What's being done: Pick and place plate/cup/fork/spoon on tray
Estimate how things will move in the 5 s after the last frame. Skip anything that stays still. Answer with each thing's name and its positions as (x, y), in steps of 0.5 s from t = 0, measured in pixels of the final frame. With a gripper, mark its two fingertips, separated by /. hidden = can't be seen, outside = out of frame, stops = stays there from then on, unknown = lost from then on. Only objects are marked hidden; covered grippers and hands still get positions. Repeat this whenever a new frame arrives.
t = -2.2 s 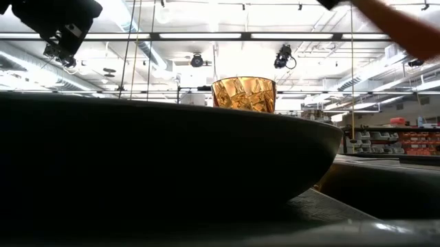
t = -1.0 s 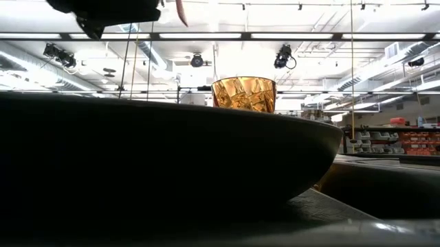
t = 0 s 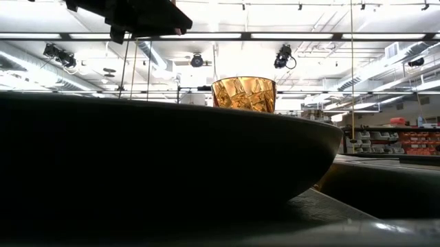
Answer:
fork with orange handle: (175, 7) (175, 7) (166, 12) (110, 29) (31, 57) (8, 71) hidden hidden hidden hidden hidden
left gripper: (184, 32)/(192, 23) (187, 22)/(192, 15) (178, 25)/(184, 20) (116, 54)/(122, 49) (41, 81)/(49, 74) outside outside outside outside outside outside

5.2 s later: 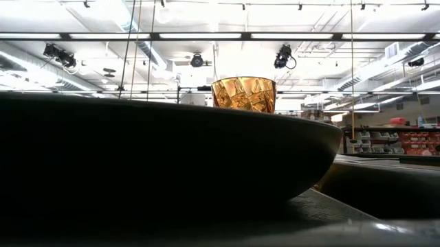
left gripper: outside outside outside outside outside outside outside outside (29, 150)/(43, 149) (64, 160)/(76, 158) (50, 173)/(63, 169)

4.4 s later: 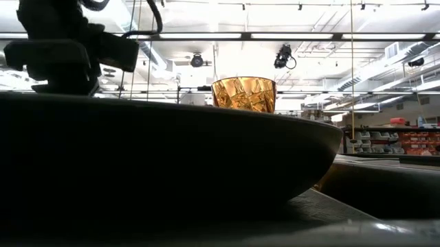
left gripper: (67, 158)/(79, 156) (53, 170)/(66, 167) (44, 177)/(57, 173) (53, 137)/(66, 135) (50, 114)/(60, 113) (39, 112)/(49, 111) (58, 113)/(68, 111) (66, 117)/(76, 116) stops
right gripper: outside outside outside outside (341, 40)/(348, 40) (380, 94)/(390, 96) outside outside outside outside outside

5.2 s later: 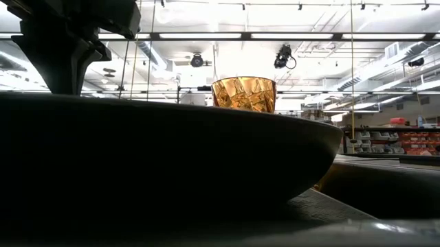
spoon with wooden handle: hidden hidden hidden hidden hidden (417, 160) (361, 30) hidden hidden hidden hidden
left gripper: (67, 120)/(76, 119) (59, 117)/(69, 115) (61, 117)/(71, 116) (59, 116)/(69, 115) (56, 115)/(66, 113) (58, 114)/(67, 113) (88, 97)/(97, 96) outside outside outside outside

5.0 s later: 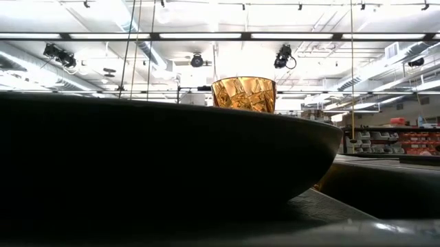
spoon with wooden handle: hidden hidden hidden hidden (81, 36) (61, 46) (35, 58) (15, 72) (15, 85) hidden hidden
right gripper: outside outside outside outside outside outside outside (280, 22)/(284, 25) (287, 8)/(291, 10) outside outside

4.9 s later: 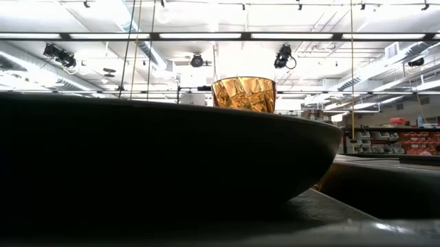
left gripper: outside outside outside outside (17, 154)/(34, 151) (42, 164)/(59, 160) (40, 173)/(57, 169) (30, 181)/(47, 177) (27, 174)/(45, 170) (14, 176)/(31, 172) (19, 179)/(36, 175)

